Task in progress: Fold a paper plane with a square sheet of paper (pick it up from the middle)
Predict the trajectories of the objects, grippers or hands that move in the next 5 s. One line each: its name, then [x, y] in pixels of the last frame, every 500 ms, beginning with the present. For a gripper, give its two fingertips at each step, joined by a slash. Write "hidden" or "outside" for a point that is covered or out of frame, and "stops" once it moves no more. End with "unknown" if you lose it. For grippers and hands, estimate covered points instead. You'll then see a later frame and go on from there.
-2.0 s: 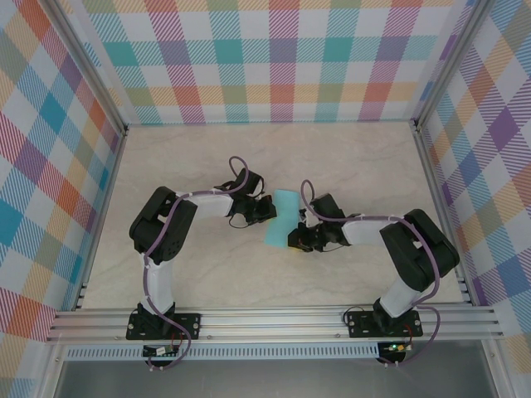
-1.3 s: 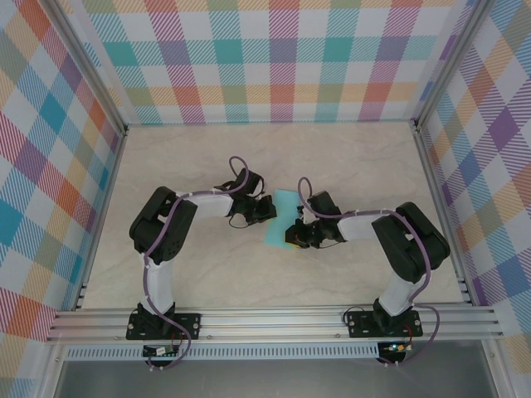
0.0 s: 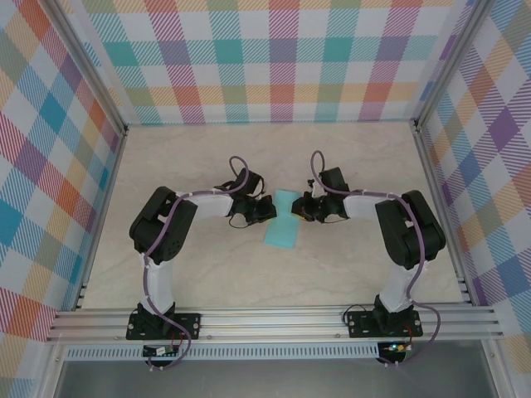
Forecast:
robot's right gripper: [290, 212]/[292, 213] [292, 214]/[293, 215] [291, 201]/[293, 202] [294, 205]/[296, 206] [297, 198]/[298, 199] [297, 196]/[298, 197] [299, 196]/[300, 197] [299, 194]/[300, 196] [299, 194]/[301, 195] [293, 217]/[294, 218] [290, 226]/[292, 228]

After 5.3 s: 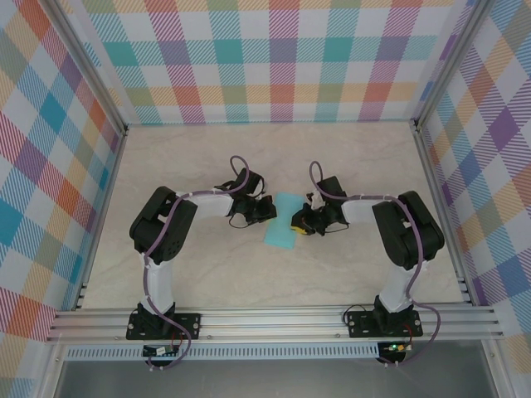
robot's left gripper: [275, 217]/[276, 217] [275, 217]/[276, 217] [275, 217]/[276, 217] [275, 217]/[276, 217] [275, 217]/[276, 217] [274, 218]/[274, 218] [267, 216]/[275, 213] [267, 216]/[275, 212] [266, 218]/[275, 214] stops
robot's right gripper: [290, 227]/[292, 228] [287, 238]/[289, 239] [286, 239]/[288, 240] [286, 244]/[288, 245] [286, 246]/[289, 247] [291, 233]/[298, 236] [292, 221]/[301, 224] [288, 219]/[297, 224] stops

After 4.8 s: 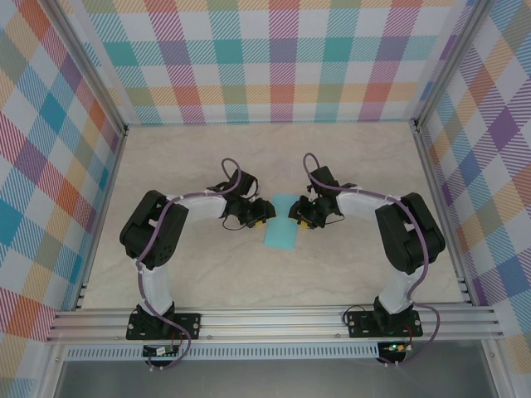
robot's right gripper: [290, 218]/[298, 223] [290, 220]/[296, 224] [290, 220]/[297, 224] [291, 220]/[297, 224] [291, 220]/[297, 224] [292, 213]/[300, 217] [313, 206]/[323, 209] [314, 207]/[331, 209] [287, 238]/[303, 233] [263, 241]/[280, 231] [268, 239]/[278, 233]

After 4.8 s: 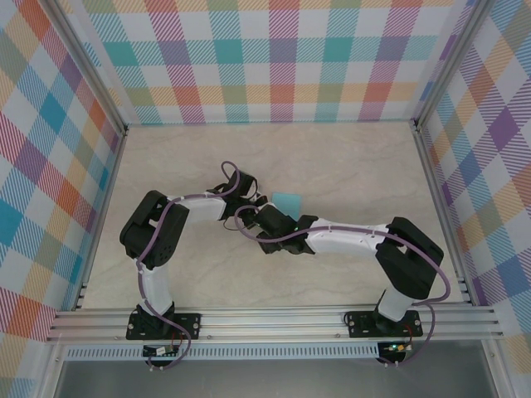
robot's left gripper: [275, 219]/[275, 218] [275, 219]/[275, 218] [265, 220]/[277, 214] [260, 217]/[270, 212] [263, 219]/[268, 217] [265, 220]/[270, 217] [266, 221]/[271, 218] [267, 221]/[272, 219] [271, 221]/[275, 219] [276, 217]/[279, 215] [280, 218]/[282, 217]
robot's right gripper: [264, 240]/[278, 232] [271, 236]/[276, 233] [278, 233]/[279, 233] [289, 225]/[291, 225] stops

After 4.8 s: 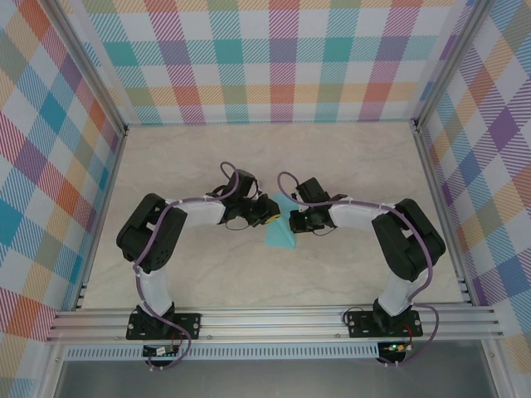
robot's right gripper: [293, 226]/[295, 225] [293, 225]/[295, 225] [293, 225]/[295, 225] [291, 223]/[298, 222] [284, 229]/[287, 230] [282, 234]/[284, 235] [287, 239]/[290, 240] [287, 240]/[290, 241] [283, 237]/[286, 239] [287, 244]/[288, 245] [290, 245]/[291, 246]

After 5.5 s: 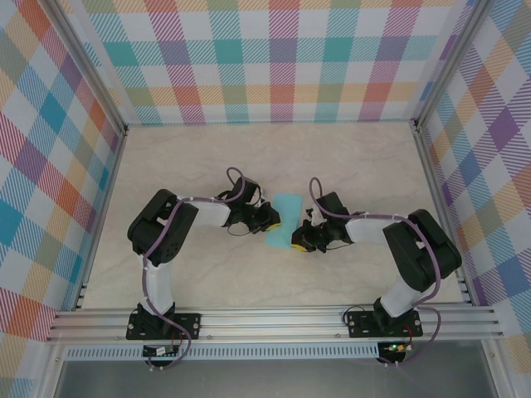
robot's left gripper: [280, 225]/[281, 224] [280, 225]/[281, 224] [280, 225]/[281, 224] [280, 224]/[282, 223] [280, 224]/[283, 222] [282, 223]/[285, 222] [285, 231]/[287, 230] [284, 229]/[285, 228] [279, 222]/[281, 221] [273, 215]/[275, 214] [268, 211]/[271, 210]
robot's right gripper: [291, 244]/[292, 245] [285, 233]/[286, 234] [288, 238]/[289, 239] [282, 233]/[284, 234] [285, 239]/[287, 240] stops

